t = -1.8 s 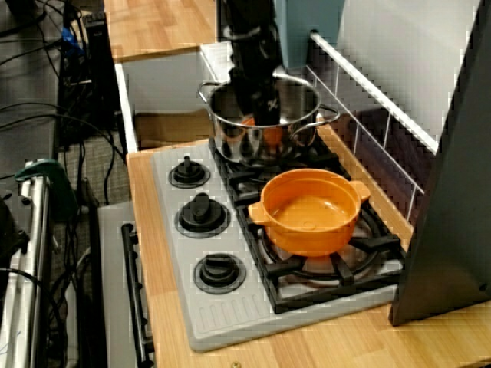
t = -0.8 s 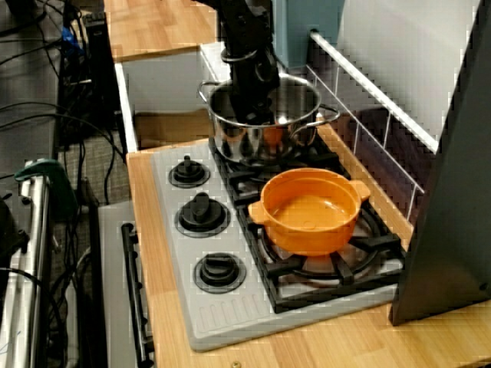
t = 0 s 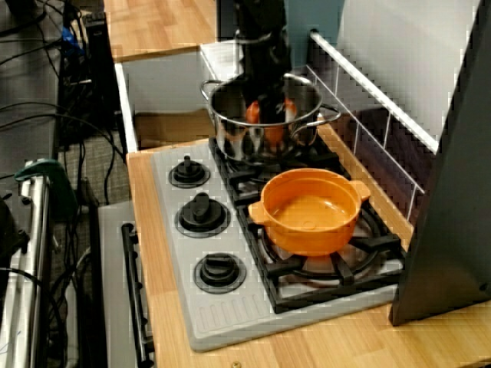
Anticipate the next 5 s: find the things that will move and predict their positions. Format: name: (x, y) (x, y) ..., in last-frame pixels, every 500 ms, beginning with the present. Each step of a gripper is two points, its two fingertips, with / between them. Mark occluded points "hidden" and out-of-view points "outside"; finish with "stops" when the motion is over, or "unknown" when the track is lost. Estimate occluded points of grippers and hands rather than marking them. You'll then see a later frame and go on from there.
small orange toy food: (270, 111) (255, 80) (240, 48) (228, 23) hidden hidden hidden hidden hidden hidden hidden
black robot gripper: (254, 108)/(273, 123) (237, 78)/(258, 95) (221, 48)/(243, 66) (207, 24)/(230, 43) (203, 24)/(227, 38) (199, 23)/(224, 33) (202, 30)/(226, 38) (215, 48)/(236, 56) (226, 67)/(248, 78) (229, 105)/(250, 121) (229, 131)/(251, 147)

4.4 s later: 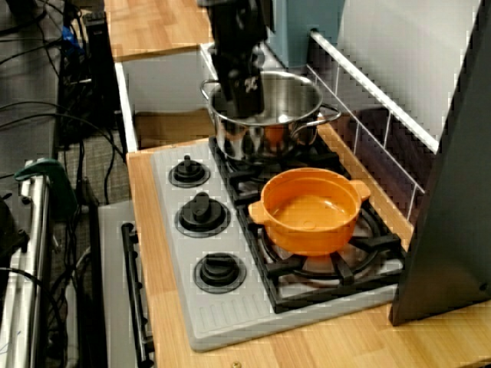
orange two-handled pot: (310, 211) (310, 211) (310, 211) (310, 211) (310, 211) (310, 211) (310, 205) (311, 192) (313, 174) (308, 148) (304, 122)
black robot gripper: (229, 100)/(250, 116) (229, 126)/(250, 142) (229, 151)/(251, 168) (246, 154)/(275, 174) (261, 153)/(293, 173) (266, 176)/(293, 196) (279, 191)/(290, 202) (280, 182)/(288, 189) (282, 167)/(290, 174) (277, 143)/(284, 150) (273, 117)/(281, 125)

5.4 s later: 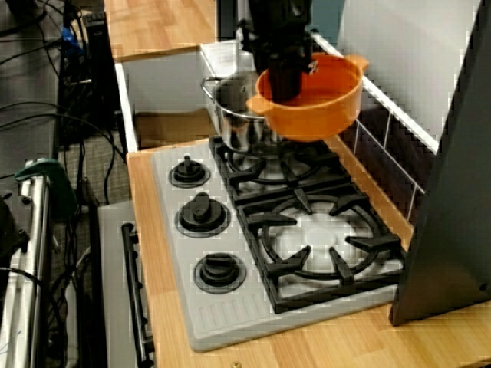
orange two-handled pot: (308, 97) (314, 66) (306, 54) (293, 43) (277, 32) (266, 37) (262, 28) (264, 21) (266, 17) stops
black robot gripper: (277, 94)/(285, 101) (281, 65)/(289, 73) (275, 52)/(282, 60) (262, 42)/(269, 49) (247, 31)/(254, 37) (237, 34)/(244, 40) (233, 25)/(239, 31) (233, 17)/(240, 23) (235, 13)/(241, 19) stops

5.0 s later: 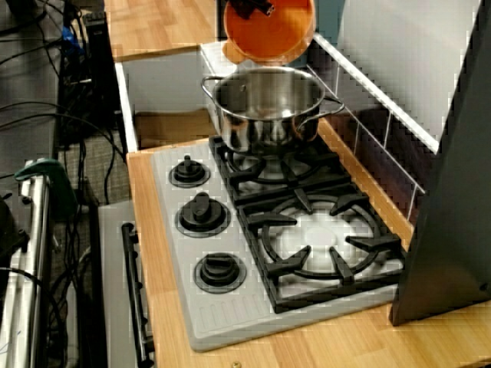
orange two-handled pot: (269, 19) (272, 21) (277, 25) (286, 32) (295, 49) (300, 77) (306, 109) (310, 139) (311, 160) (312, 182) (311, 196)
black robot gripper: (237, 11)/(244, 18) (241, 16)/(248, 22) (247, 22)/(254, 29) (258, 32)/(265, 39) (268, 47)/(275, 55) (273, 73)/(280, 81) (278, 103)/(285, 110) (282, 130)/(289, 138) (283, 150)/(290, 158) (283, 170)/(291, 178) (282, 182)/(290, 190)

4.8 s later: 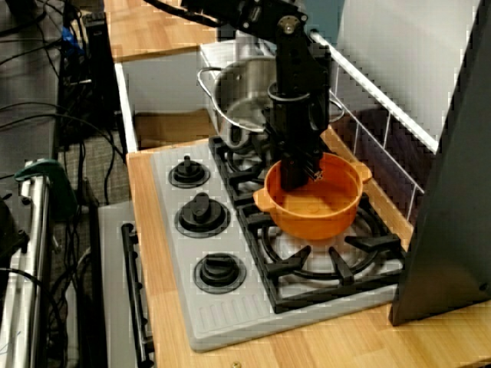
orange two-handled pot: (312, 195) (308, 197) (309, 200) (311, 209) stops
black robot gripper: (284, 182)/(292, 189) (279, 184)/(287, 191) (279, 186)/(287, 194) (278, 178)/(298, 194) (274, 157)/(302, 175) (269, 133)/(302, 152) (264, 113)/(297, 130) (259, 84)/(291, 99) (265, 83)/(295, 98) (273, 91)/(303, 107) (280, 101)/(311, 118)

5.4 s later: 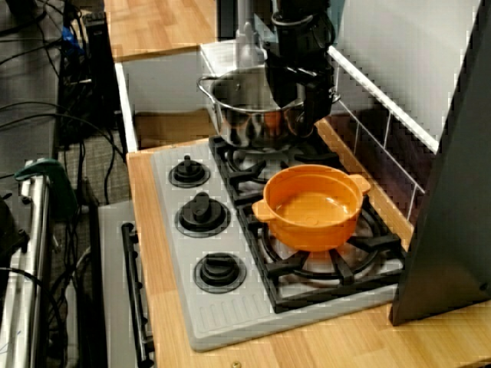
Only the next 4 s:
stainless steel pot: (265, 108) (265, 108) (265, 107) (263, 115) (259, 124) (258, 129) stops
black robot gripper: (284, 106)/(316, 123) (293, 113)/(307, 121) (295, 113)/(305, 120) (293, 122)/(303, 129) (289, 132)/(300, 140) (283, 133)/(305, 146) (277, 128)/(310, 146) (275, 122)/(307, 139) (272, 111)/(305, 129)

